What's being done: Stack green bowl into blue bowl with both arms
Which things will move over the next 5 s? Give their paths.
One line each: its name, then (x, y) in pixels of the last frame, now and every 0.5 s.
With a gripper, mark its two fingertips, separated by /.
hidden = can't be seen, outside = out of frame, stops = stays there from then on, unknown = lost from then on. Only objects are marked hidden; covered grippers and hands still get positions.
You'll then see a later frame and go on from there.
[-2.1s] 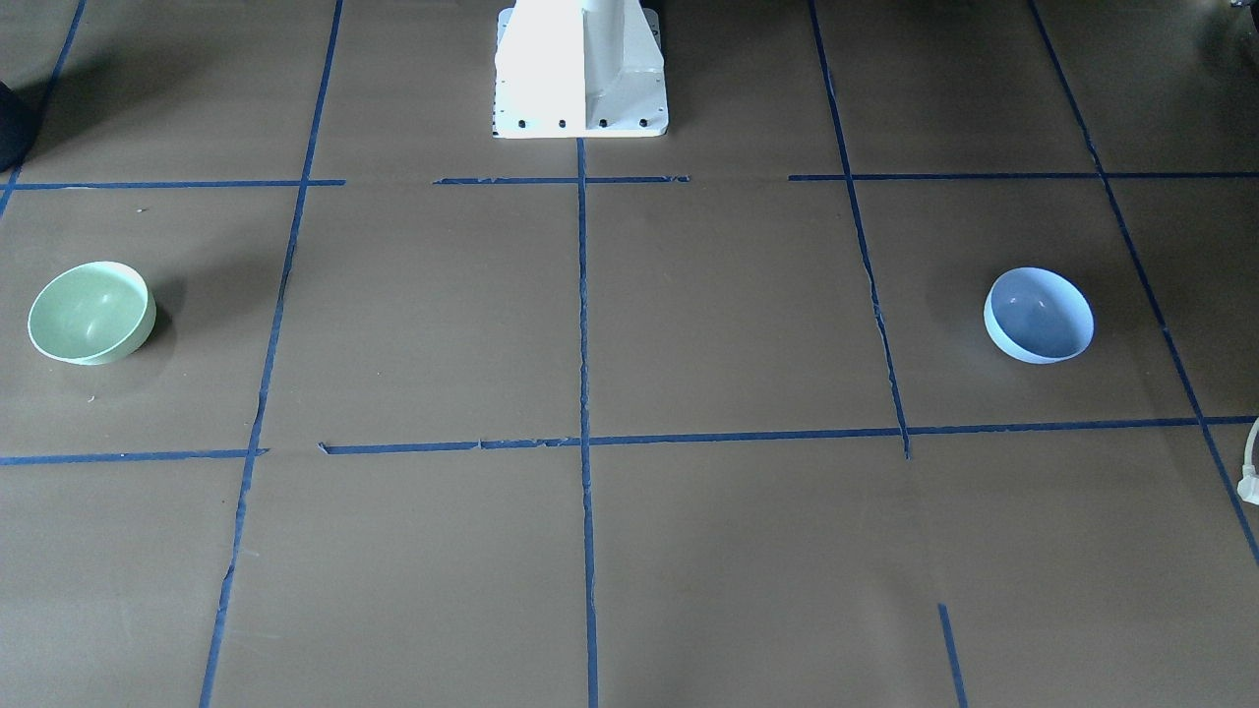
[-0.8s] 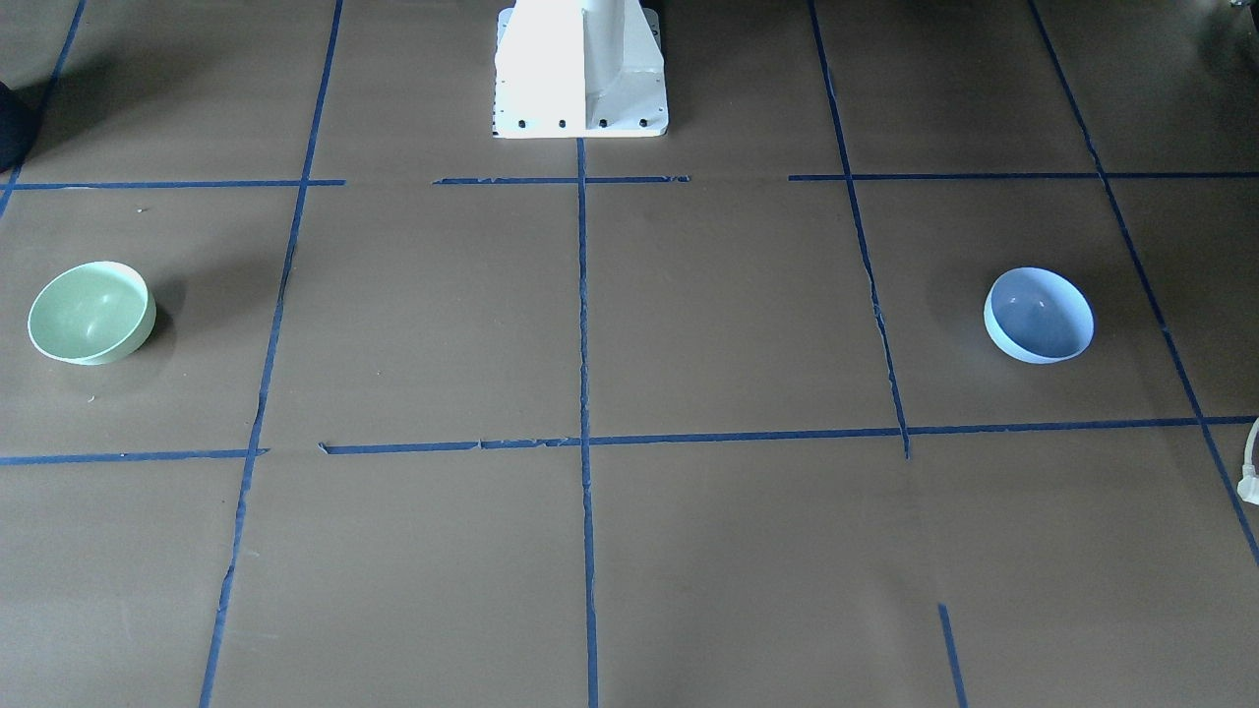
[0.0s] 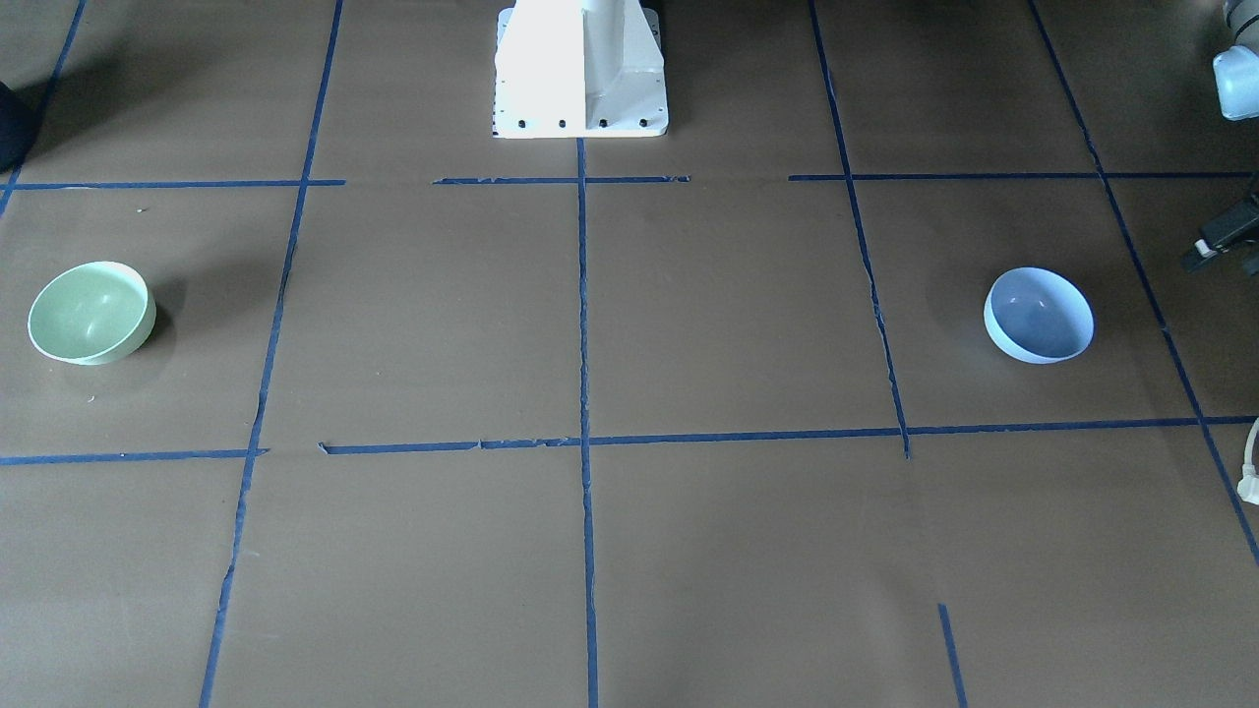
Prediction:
blue bowl: (1039, 317) (1039, 317) (1034, 312) (1014, 298) (959, 294) (763, 302) (586, 309) (589, 313) stops
robot's left gripper: (1201, 280)/(1147, 280) (1129, 312)/(1076, 317) (1086, 315)/(1040, 318) (1046, 298)/(1042, 298) (988, 297)/(986, 297) (744, 306)/(740, 306) (626, 305)/(623, 306) (629, 310)/(623, 312) (703, 288)/(650, 302) (815, 234)/(745, 241) (880, 226)/(810, 234)
robot's right gripper: outside outside outside outside outside outside outside outside outside outside (46, 297)/outside

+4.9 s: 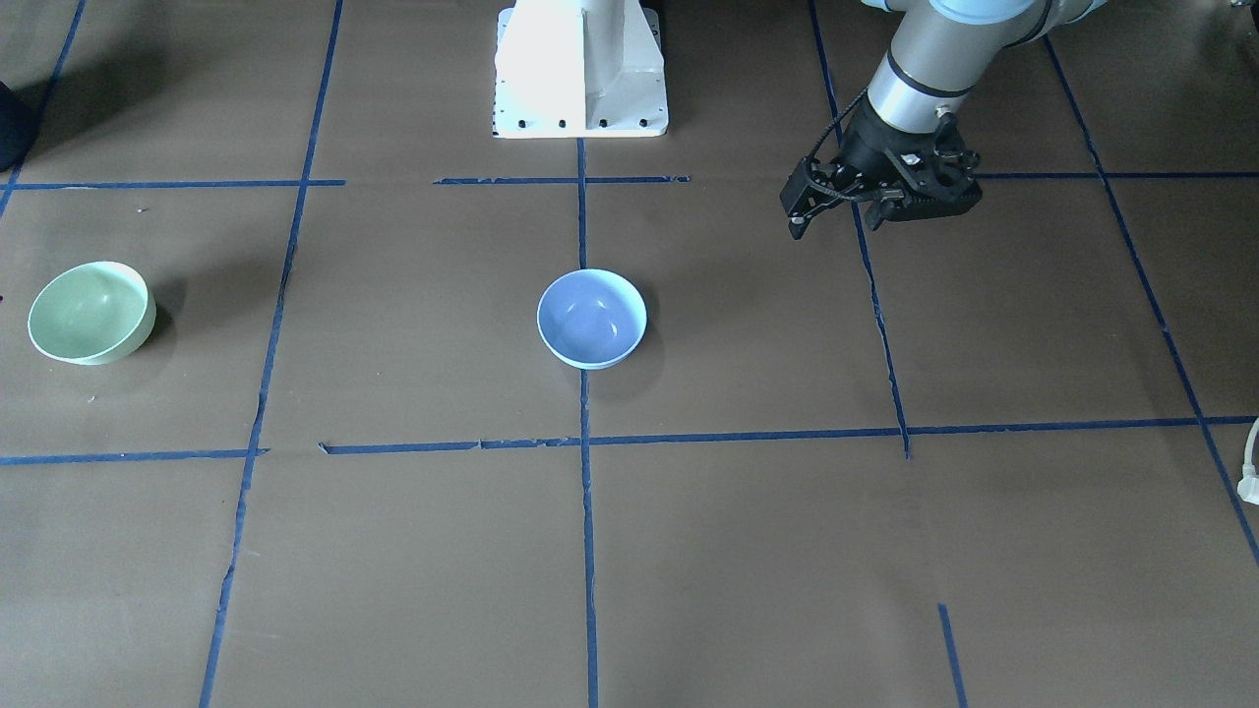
green bowl: (91, 313) (91, 313) (100, 312) (131, 309) (161, 305) (221, 302) (384, 298) (487, 285) (566, 274) (579, 296) (590, 315)
robot's left gripper: (874, 226)/(805, 234) (889, 227)/(819, 236) (893, 226)/(824, 236) (896, 226)/(827, 236) (903, 227)/(835, 239) (915, 245)/(846, 259) (969, 262)/(898, 276) (1097, 274)/(1018, 281) (1139, 270)/(1058, 276) (1146, 269)/(1065, 275) (1149, 269)/(1068, 275)
robot's right gripper: (32, 300)/outside (77, 295)/(16, 299) (77, 304)/(25, 305) (63, 307)/(59, 307) (87, 299)/(85, 300) (182, 314)/(180, 315) (338, 313)/(336, 314) (486, 290)/(484, 290) (528, 288)/(526, 289) (548, 299)/(541, 301) (571, 302)/(522, 312)

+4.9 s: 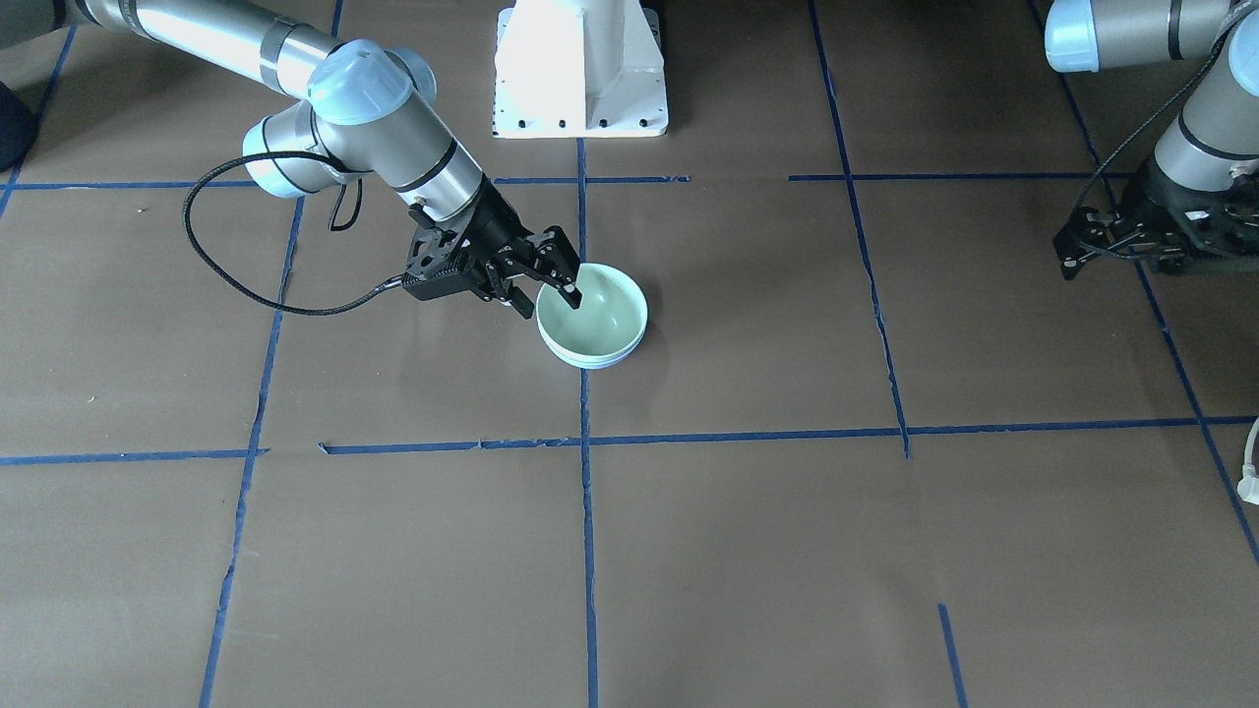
robot's left gripper: (1148, 269)/(1067, 275) (1179, 267)/(1096, 269) outside/(1187, 259) outside outside stops
robot's right gripper: (571, 303)/(530, 311) (508, 327)/(448, 336) (336, 359)/(269, 373) (117, 364)/(38, 386) outside outside outside outside stops

